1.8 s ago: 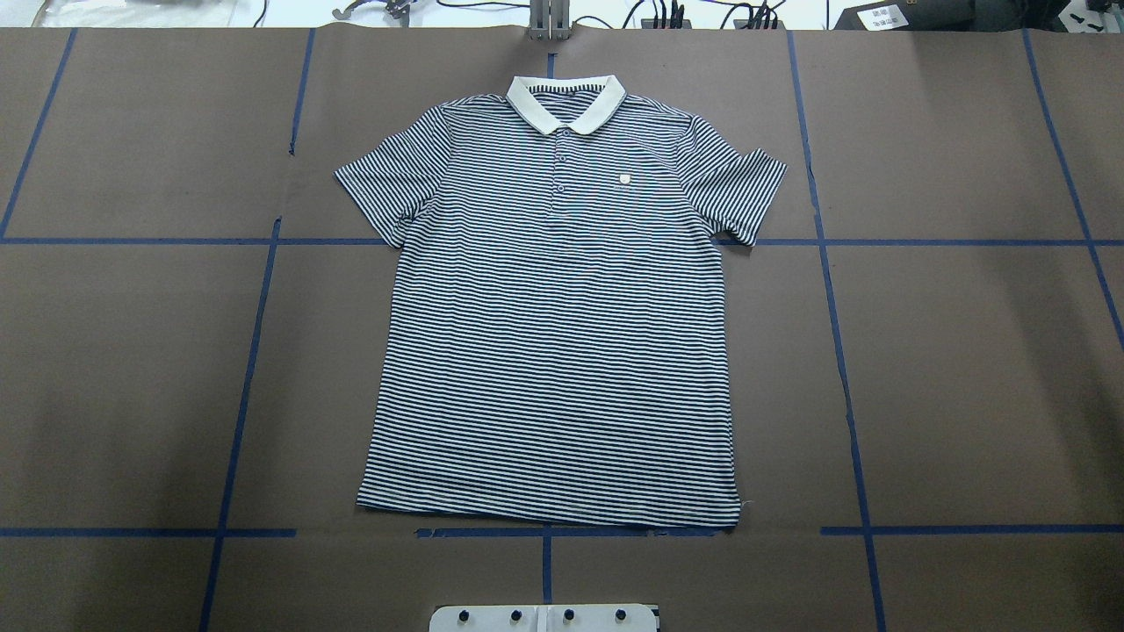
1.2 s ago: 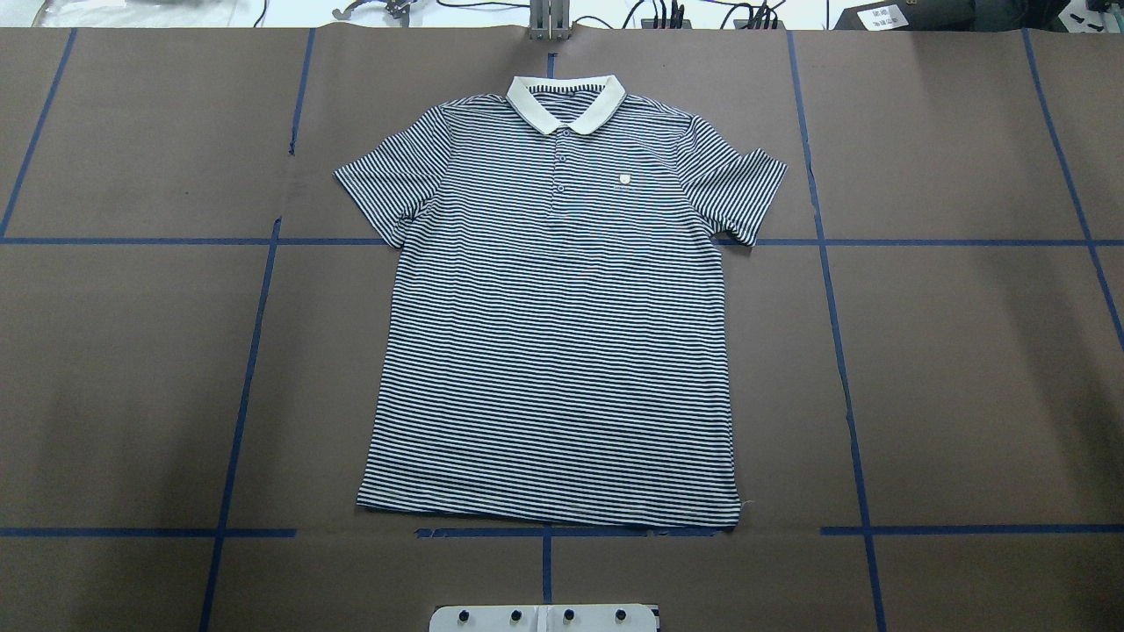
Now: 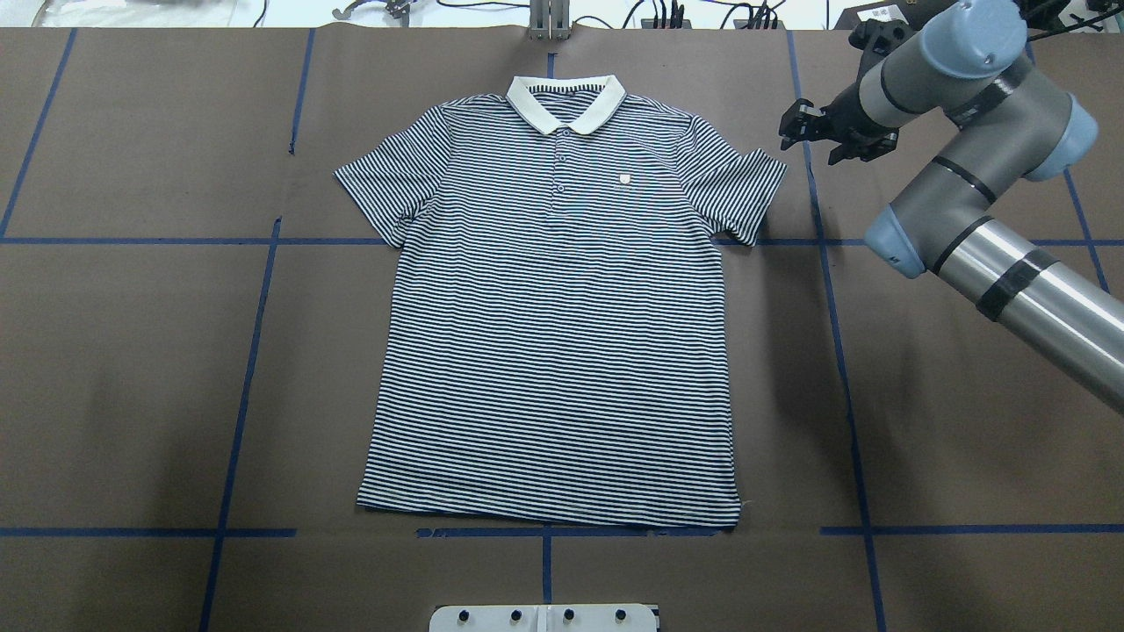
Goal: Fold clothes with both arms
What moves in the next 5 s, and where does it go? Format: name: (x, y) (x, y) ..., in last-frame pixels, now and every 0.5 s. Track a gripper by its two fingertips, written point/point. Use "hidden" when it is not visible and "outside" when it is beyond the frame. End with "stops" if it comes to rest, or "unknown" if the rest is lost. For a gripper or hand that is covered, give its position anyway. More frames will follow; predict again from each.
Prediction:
robot's left gripper: outside outside outside outside outside outside outside outside outside/(50, 185) (193, 164)/(250, 164) (297, 177)/(345, 175)
robot's right gripper: (787, 146)/(835, 160) (768, 158)/(799, 168) (764, 163)/(794, 172) (764, 162)/(784, 168) (754, 149)/(754, 149) (708, 153)/(708, 153) (635, 175)/(635, 175) (633, 150)/(633, 150) (633, 134)/(655, 139) (629, 133)/(690, 149) (676, 165)/(738, 181)

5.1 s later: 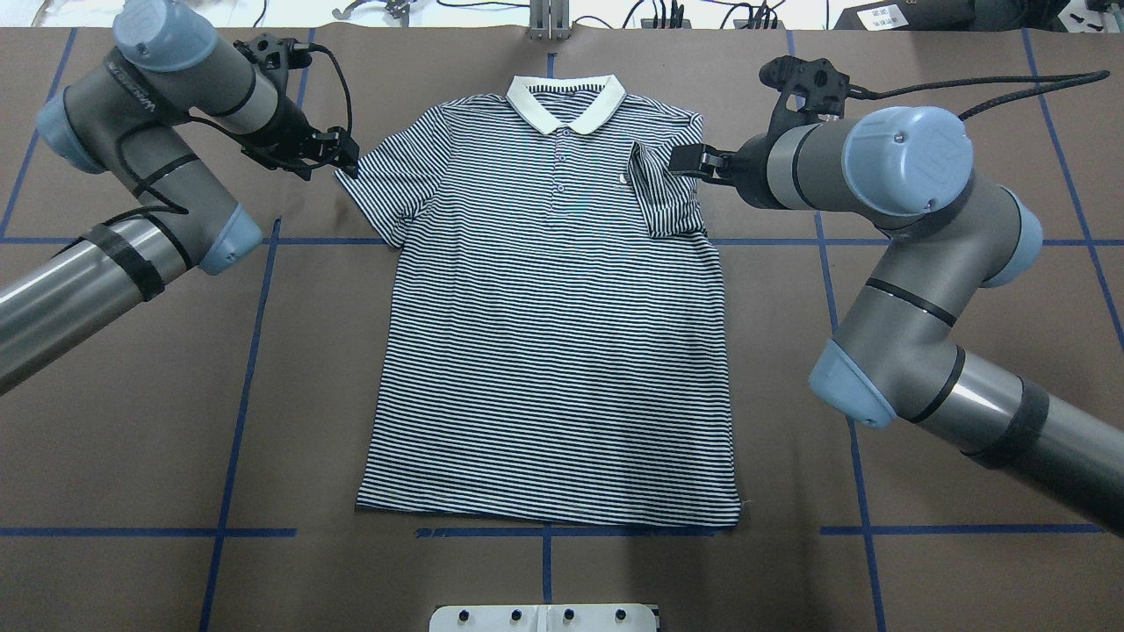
robot's left gripper: (312, 177)/(357, 175) (327, 175)/(359, 175) (329, 175)/(357, 175) (349, 175)/(349, 175) (380, 156)/(381, 156) (454, 170)/(454, 170) (472, 159)/(472, 159) (490, 136)/(502, 136) (478, 142)/(527, 141) (438, 158)/(493, 150) (320, 188)/(373, 185)
robot's right gripper: (678, 168)/(740, 184) (677, 177)/(738, 192) (673, 186)/(735, 200) (672, 190)/(734, 203) (672, 191)/(733, 204) (673, 192)/(734, 205) (674, 193)/(736, 207) (673, 192)/(734, 205) (681, 192)/(741, 206) (696, 209)/(756, 223) (727, 300)/(794, 322)

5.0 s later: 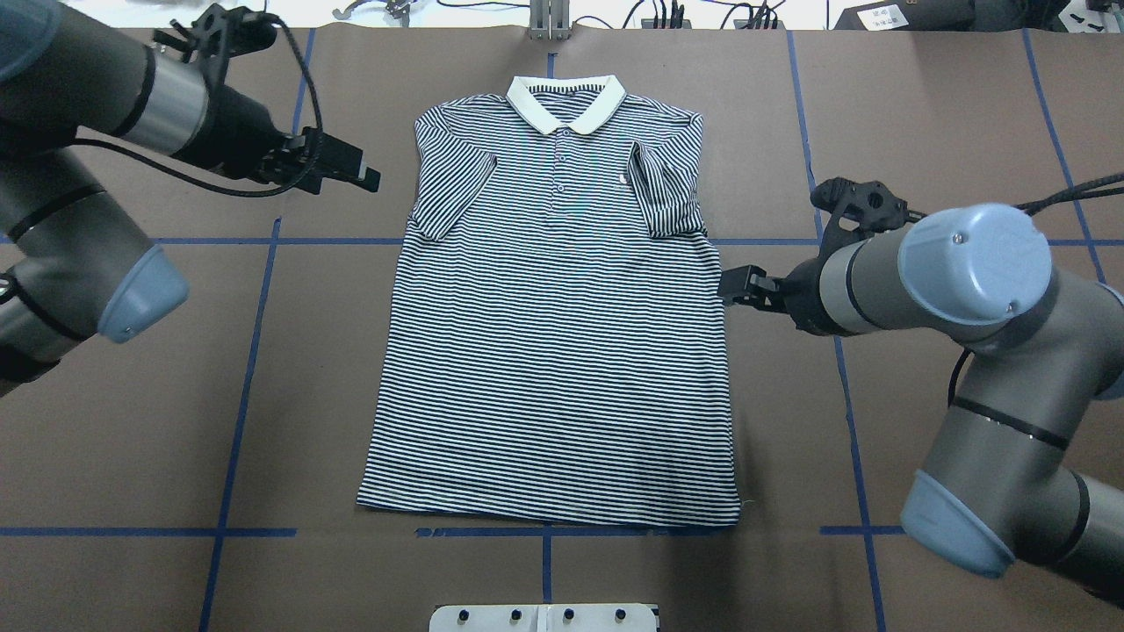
robot's left gripper: (325, 185)/(378, 182) (259, 211)/(313, 211) (248, 218)/(303, 217) (249, 219)/(303, 218) (250, 219)/(304, 218) (260, 231)/(315, 223) (313, 367)/(373, 346) (328, 467)/(386, 450) (340, 497)/(386, 485) (357, 498)/(373, 494) (382, 502)/(383, 502)
robot's right gripper: (726, 294)/(793, 315) (695, 410)/(757, 444) (687, 470)/(742, 508) (697, 480)/(747, 516) (709, 496)/(739, 519) (725, 515)/(726, 516) stops

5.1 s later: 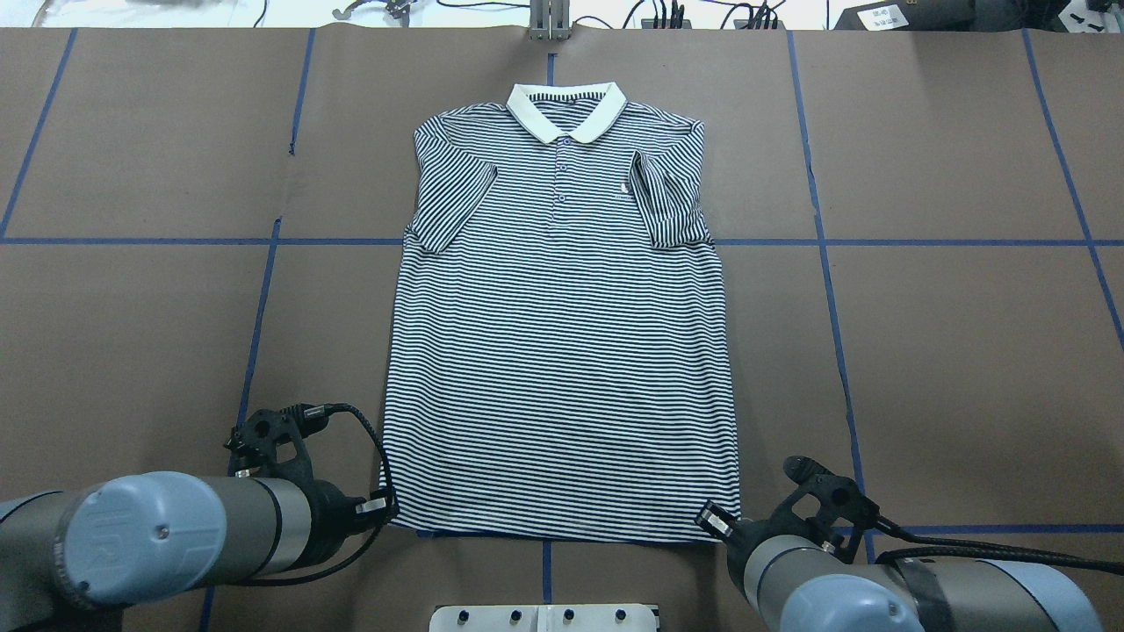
striped polo shirt: (560, 323) (567, 363) (564, 312) (562, 269) (562, 248) stops
robot's left gripper: (383, 514)/(384, 514) (374, 547)/(375, 547) (402, 370)/(403, 370) (417, 231)/(418, 231) (400, 169)/(400, 169) (394, 168)/(395, 168) (394, 171)/(394, 171) (393, 168)/(404, 165) stops
robot's right gripper: (731, 527)/(732, 528) (761, 550)/(762, 551) (712, 392)/(713, 392) (709, 248)/(711, 248) (711, 178)/(712, 179) (706, 172)/(707, 173) (701, 171)/(702, 171) (689, 162)/(706, 172) (697, 187)/(719, 201) (692, 266)/(722, 290) (707, 287)/(737, 311)

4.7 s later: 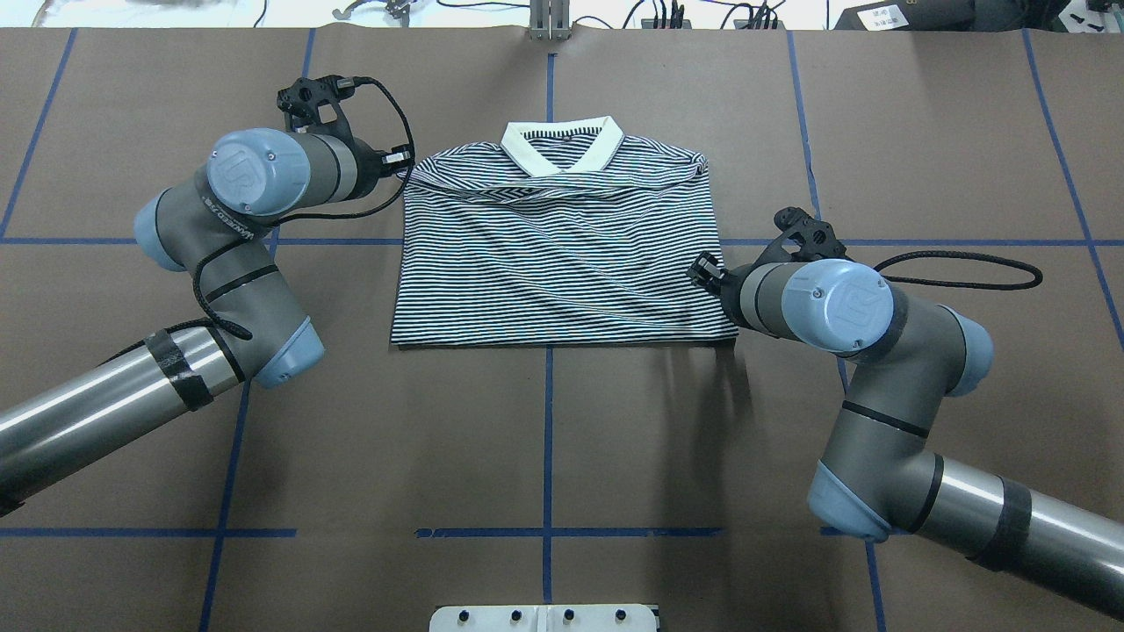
striped polo shirt: (560, 242) (560, 242) (560, 242) (560, 242) (577, 267) (638, 384) (654, 435) stops
robot's left gripper: (387, 169)/(403, 164) (388, 171)/(406, 167) (388, 172)/(407, 167) (388, 172)/(407, 167) (389, 173)/(409, 167) (399, 173)/(419, 167) (423, 200)/(443, 194) (426, 305)/(452, 293) (434, 401)/(470, 386) (436, 428)/(474, 413) (439, 420)/(471, 407)
robot's right gripper: (698, 279)/(728, 304) (713, 295)/(743, 319) (713, 318)/(744, 341) (721, 335)/(733, 344) (743, 371)/(743, 371) (745, 570)/(746, 570) outside (735, 434)/(790, 480) (750, 356)/(802, 401) stops

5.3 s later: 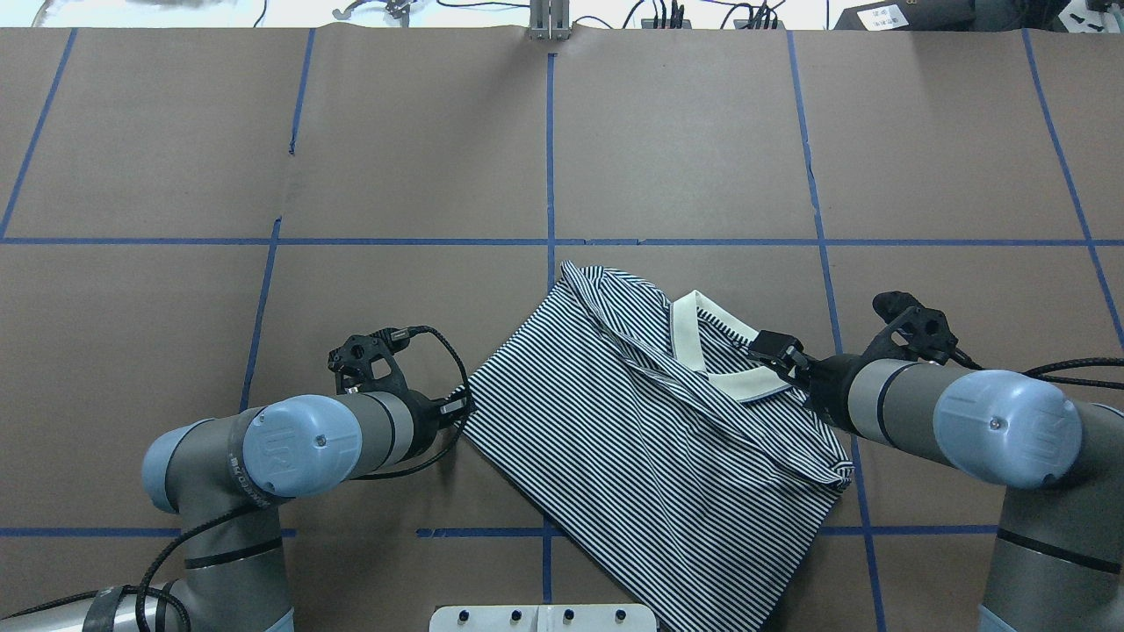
striped polo shirt: (655, 439) (655, 439) (601, 395) (540, 346) (507, 304) stops
robot's left gripper: (439, 418)/(470, 406) (451, 403)/(452, 402) (416, 321)/(417, 321) (412, 184)/(413, 183) (422, 124)/(425, 123) (385, 158)/(412, 151) (375, 171)/(402, 164) stops
robot's right gripper: (753, 354)/(805, 398) (754, 354)/(805, 398) (752, 352)/(803, 396) (749, 348)/(800, 393) (732, 342)/(783, 388) (630, 348)/(684, 390) (531, 405)/(600, 425) (545, 437)/(615, 435) (549, 444)/(617, 433) (557, 435)/(623, 420) (557, 431)/(622, 414)

